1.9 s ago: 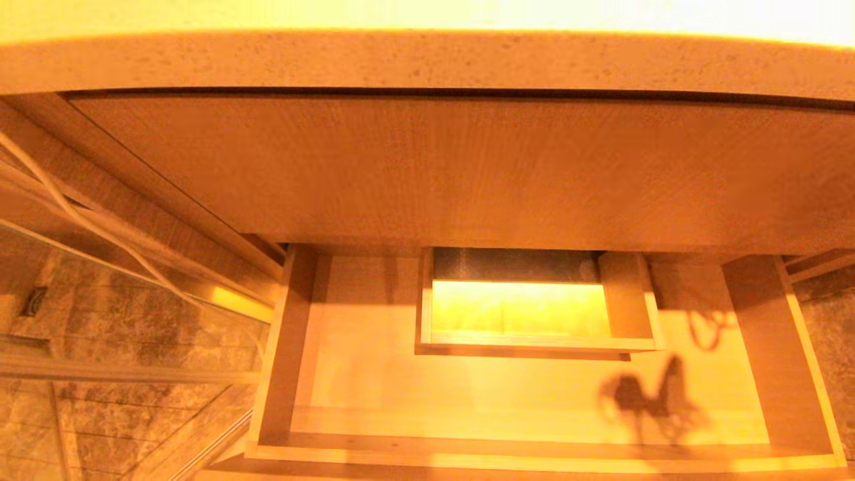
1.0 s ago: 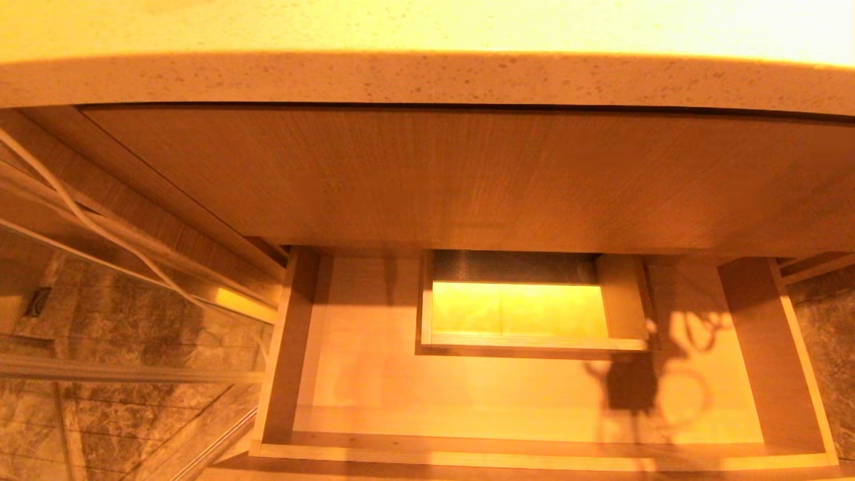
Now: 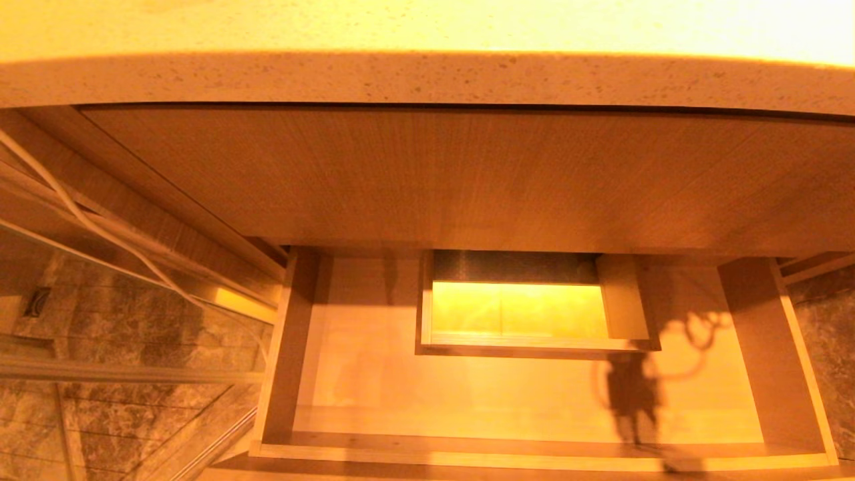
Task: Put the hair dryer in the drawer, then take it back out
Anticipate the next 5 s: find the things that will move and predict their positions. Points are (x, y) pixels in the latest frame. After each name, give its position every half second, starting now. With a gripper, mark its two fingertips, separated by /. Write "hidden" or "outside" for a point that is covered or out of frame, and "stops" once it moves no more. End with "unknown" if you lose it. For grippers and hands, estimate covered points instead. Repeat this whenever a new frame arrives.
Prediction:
wooden drawer: (529, 374) (529, 374) (529, 374) (529, 374) (529, 376) (530, 385) (530, 394) (530, 402) stops

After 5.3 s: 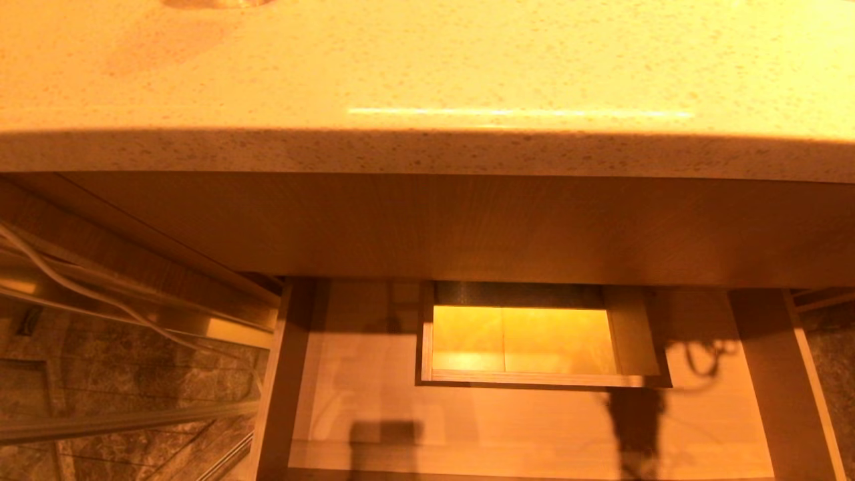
wooden drawer: (530, 402) (530, 402) (530, 402) (530, 402) (530, 402) (530, 402) (530, 402) (530, 402) (530, 402) (530, 386) (530, 352)

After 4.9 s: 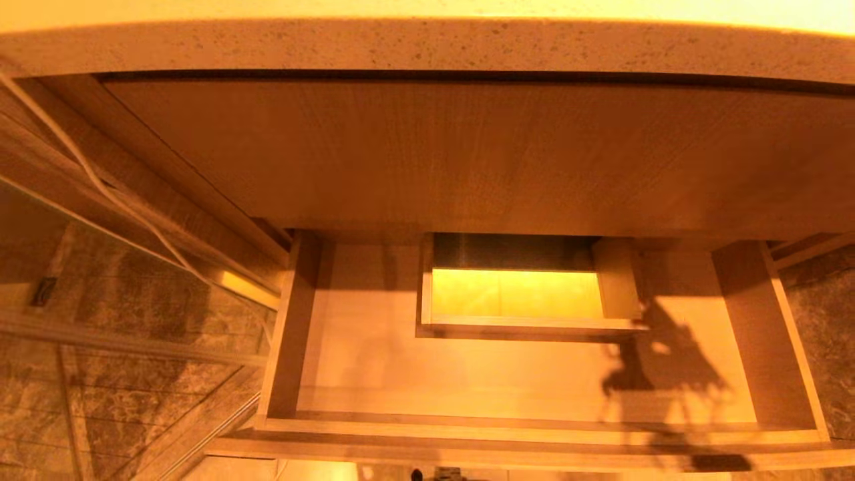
wooden drawer: (530, 358) (529, 312) (529, 300) (529, 298) (529, 294) (529, 296) (529, 303) (529, 308) stops

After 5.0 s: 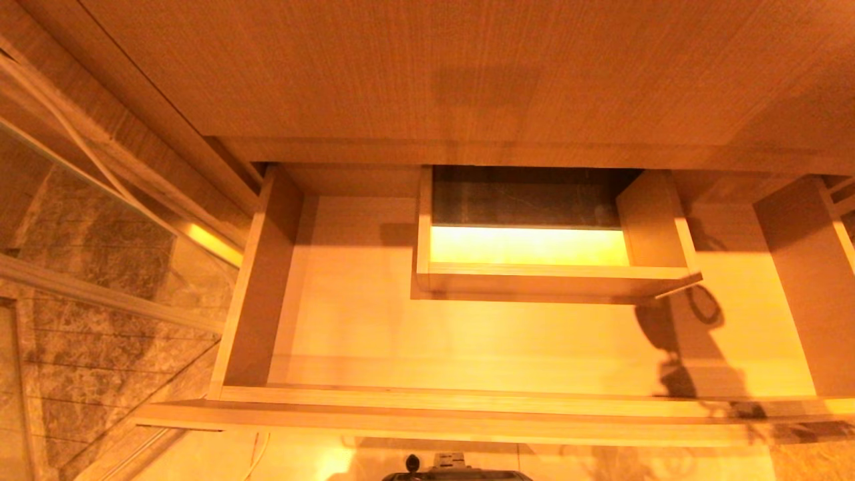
white hair dryer: hidden hidden (804, 240) (788, 247) (765, 255) (751, 257) (739, 262) (737, 267) stops
robot's right gripper: outside outside outside (816, 279)/outside (784, 273)/(823, 263) (753, 259)/(788, 249) (737, 269)/(769, 260) (728, 272)/(776, 257) (752, 257)/(811, 235) (849, 230)/(851, 229) outside

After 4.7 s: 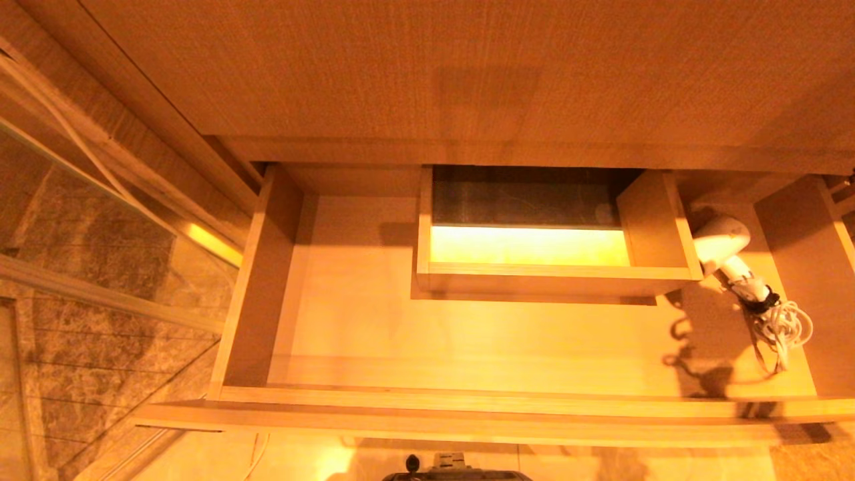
wooden drawer: (529, 311) (529, 311) (529, 311) (529, 311) (529, 311) (529, 311) (529, 302) (529, 292) (529, 274) (530, 249) (530, 224)
robot's right gripper: outside outside outside outside outside outside outside outside outside (847, 275)/(849, 275) (850, 229)/(852, 228)

